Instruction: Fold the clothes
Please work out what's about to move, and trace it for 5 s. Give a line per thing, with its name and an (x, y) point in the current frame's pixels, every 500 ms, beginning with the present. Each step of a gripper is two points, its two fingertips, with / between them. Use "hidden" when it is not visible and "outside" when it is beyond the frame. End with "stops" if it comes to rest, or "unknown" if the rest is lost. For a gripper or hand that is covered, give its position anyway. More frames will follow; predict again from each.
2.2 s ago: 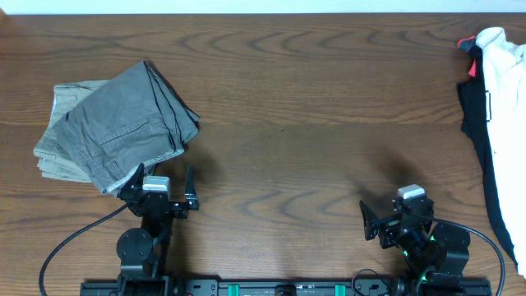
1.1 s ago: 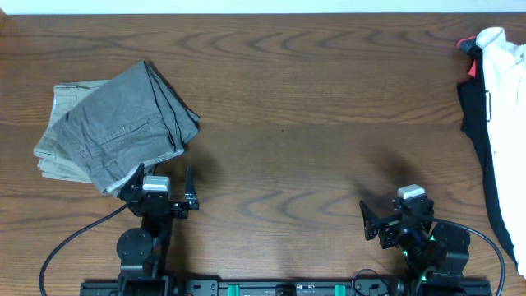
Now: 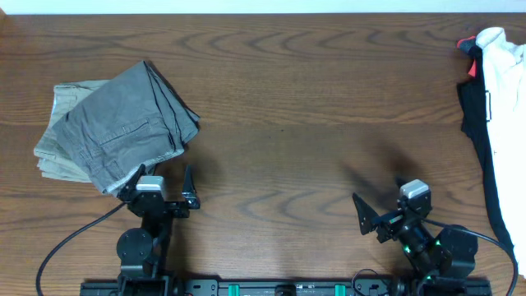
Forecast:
white T-shirt with robot print: (510, 136) (510, 136) (510, 136) (510, 136) (510, 136) (510, 136) (510, 136) (463, 122) (413, 107) (361, 104) (308, 112)
robot's left gripper: (148, 165)/(191, 166) (163, 167)/(201, 168) (153, 140)/(196, 132) (161, 140)/(202, 131) (162, 147)/(203, 138) (162, 147)/(203, 138) (162, 147)/(203, 138) (162, 146)/(203, 137) (161, 143)/(203, 135) (150, 135)/(194, 128) (156, 136)/(198, 127)
robot's right gripper: (354, 194)/(391, 177) (361, 182)/(398, 166) (367, 133)/(402, 137) (417, 83)/(455, 98) (524, 91)/outside (517, 99)/outside (517, 114)/(521, 118) (515, 91)/(515, 91) (442, 41)/(442, 41) (317, 72)/(321, 71) (372, 83)/(404, 87)

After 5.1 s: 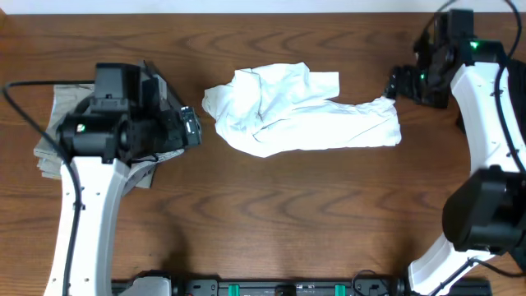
white T-shirt with robot print: (294, 113) (295, 114) (318, 115) (352, 116) (356, 117) (360, 119) (354, 124) (342, 131) (333, 136) (333, 136) (326, 134)
robot's left gripper: (159, 137)/(201, 128) (160, 137)/(202, 129) (160, 137)/(202, 129) (163, 134)/(205, 127) (230, 107)/(261, 111) (258, 106)/(279, 111) (256, 136)/(275, 140) (244, 149)/(245, 149) (225, 131)/(226, 131) (222, 135)/(223, 135) (218, 136)/(219, 136)
robot's right gripper: (384, 94)/(416, 101) (383, 137)/(396, 142) (450, 123)/(450, 123) (465, 109)/(492, 124) (417, 94)/(439, 103) (414, 97)/(437, 107) (416, 99)/(438, 109) (419, 106)/(442, 115) (405, 140)/(429, 152) (412, 146)/(413, 147) (440, 131)/(440, 131)

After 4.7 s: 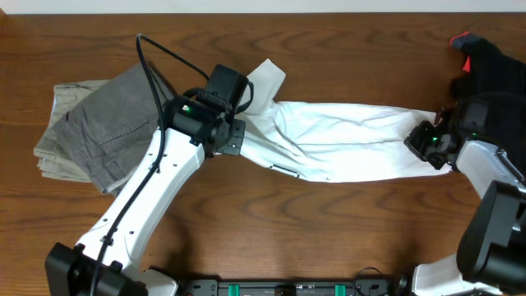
white T-shirt with robot print: (333, 136) (322, 132) (317, 136) (323, 114) stops
robot's left gripper: (222, 136)/(223, 136) (209, 136)/(210, 136) (192, 109)/(193, 109) (201, 43)/(207, 43) (171, 109)/(210, 111) (203, 177)/(231, 174) (212, 183)/(231, 182) (226, 180)/(227, 180) (210, 93)/(211, 93) (229, 150)/(234, 151) (248, 183)/(257, 187)
robot's right gripper: (409, 142)/(409, 142) (467, 131)/(467, 131) (497, 107)/(497, 107) (485, 68)/(486, 69) (454, 87)/(474, 102) (447, 101)/(467, 117) (445, 105)/(466, 121) (441, 113)/(463, 129) (416, 142)/(438, 157) (402, 152)/(423, 167) (401, 151)/(423, 166)

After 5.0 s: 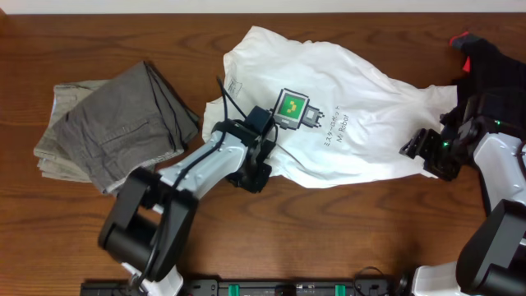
white T-shirt with robot print: (321, 116) (321, 116) (330, 111) (325, 112) (315, 114) (304, 124) (308, 136) (308, 138) (308, 138) (311, 137) (324, 133)
robot's left gripper: (248, 183)/(257, 187) (247, 188)/(248, 189) (248, 121)/(249, 122) (236, 113)/(237, 113) (230, 114)/(231, 115) (210, 118)/(211, 119) (214, 111)/(215, 111) (222, 110)/(223, 111) stops
robot's right gripper: (401, 151)/(423, 166) (401, 150)/(423, 166) (401, 151)/(423, 167) (380, 165)/(403, 178) (369, 179)/(369, 179) (394, 142)/(394, 142) (410, 105)/(421, 111) (386, 144)/(405, 154) (361, 181)/(382, 188) (362, 178)/(371, 181) (373, 175)/(373, 175)

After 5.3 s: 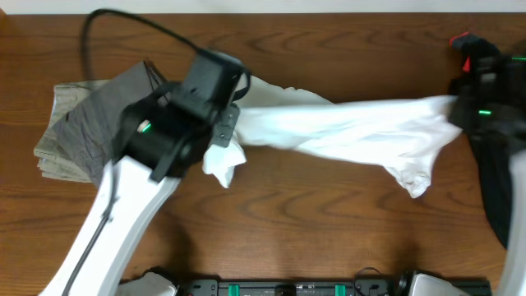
white T-shirt with robot print: (333, 130) (344, 125) (364, 127) (401, 129) (440, 132) (445, 132) (454, 129) (471, 123) (473, 120) (476, 118) (466, 100)
robot's left gripper: (207, 106)/(208, 106) (197, 105)/(198, 105) (194, 87)/(195, 88) (180, 119)/(188, 123) (253, 103)/(259, 107) (311, 117)/(322, 126) (372, 146)/(383, 158) (417, 186)/(426, 199) (421, 184)/(428, 198) (450, 200)/(454, 216) (462, 192)/(466, 208)
robot's right gripper: (465, 106)/(465, 106) (464, 89)/(464, 89) (488, 60)/(488, 60) outside outside outside outside outside outside outside outside

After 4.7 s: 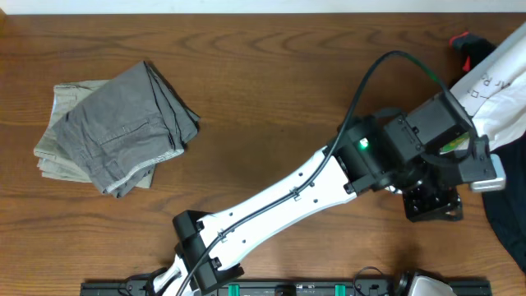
white T-shirt with robot print: (477, 117) (463, 96) (457, 88) (461, 83) (466, 89) (468, 92) (466, 97) (468, 99) (468, 95) (473, 95) (468, 81)
robot's left gripper: (461, 203)/(464, 219) (455, 177)/(459, 192) (424, 130)/(431, 143) (421, 113)/(428, 122) (422, 120)/(423, 120) (419, 111)/(420, 113) (431, 147)/(435, 155) (439, 130)/(449, 147) (444, 117)/(455, 136) (457, 121)/(466, 137) (445, 108)/(460, 124)

